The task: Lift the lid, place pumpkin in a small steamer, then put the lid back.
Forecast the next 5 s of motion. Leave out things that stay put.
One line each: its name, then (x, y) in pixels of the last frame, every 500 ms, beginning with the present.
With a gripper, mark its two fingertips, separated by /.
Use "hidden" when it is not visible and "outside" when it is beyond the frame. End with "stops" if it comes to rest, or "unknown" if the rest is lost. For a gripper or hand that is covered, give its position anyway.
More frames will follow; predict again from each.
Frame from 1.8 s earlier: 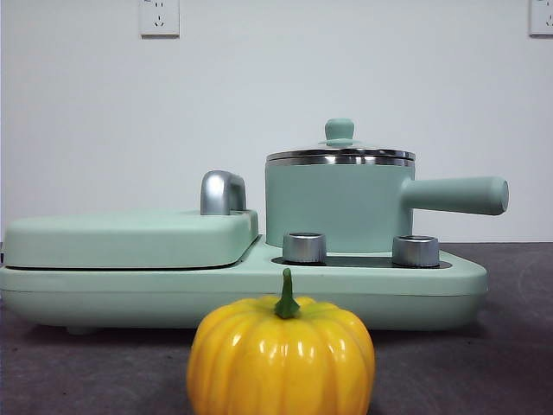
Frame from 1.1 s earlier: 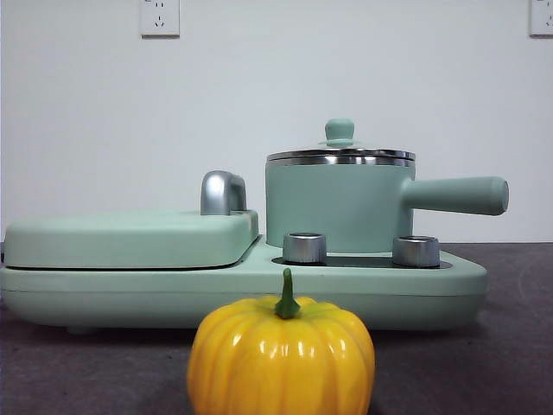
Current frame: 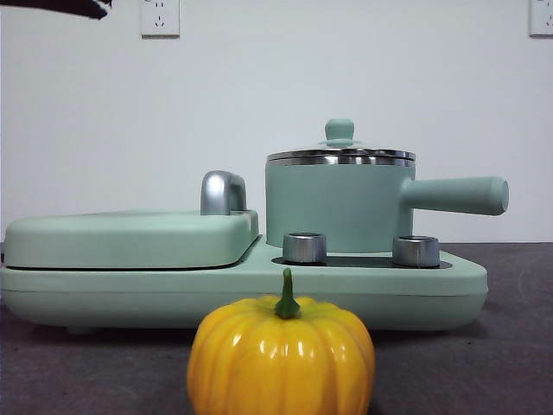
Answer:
glass lid with green knob: (340, 147) (340, 147) (340, 147) (340, 147) (340, 147) (341, 147) (340, 137) (328, 76) (253, 71) (206, 79) (180, 83)
left gripper: (105, 16)/(111, 6) (151, 17)/(154, 3) (210, 25)/(220, 0) (283, 82)/(332, 46) (306, 114)/(349, 92) (325, 140)/(360, 131) (327, 128)/(356, 124) (314, 57)/(344, 55) (243, 48)/(272, 49) (197, 56)/(225, 59) (172, 61)/(199, 65)
right gripper: outside outside outside outside outside outside outside (518, 0)/(539, 53) (300, 98)/(384, 169) (234, 256)/(349, 278) (214, 389)/(341, 351)

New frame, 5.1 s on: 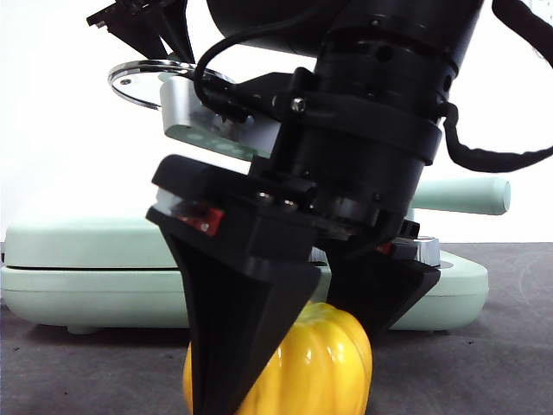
glass lid with green knob: (175, 83) (157, 86) (150, 87) (150, 87) (152, 86) (180, 82) (258, 94) (327, 117) (345, 135) (343, 135) (345, 141)
yellow pumpkin: (277, 359) (306, 172) (326, 155) hidden hidden hidden hidden hidden hidden hidden hidden
left gripper: (167, 62)/(194, 66) (150, 65)/(178, 69) (143, 67)/(171, 70) (143, 67)/(171, 70) (145, 65)/(173, 68) (171, 59)/(199, 61) (248, 72)/(276, 73) (314, 99)/(344, 98) (328, 121)/(359, 118) (327, 122)/(356, 119) (330, 134)/(358, 129)
right gripper: (210, 413)/(340, 365) (262, 197)/(349, 182) (297, 170)/(362, 167) (308, 209)/(369, 205) (307, 196)/(374, 196) (335, 100)/(405, 114) outside outside outside outside outside

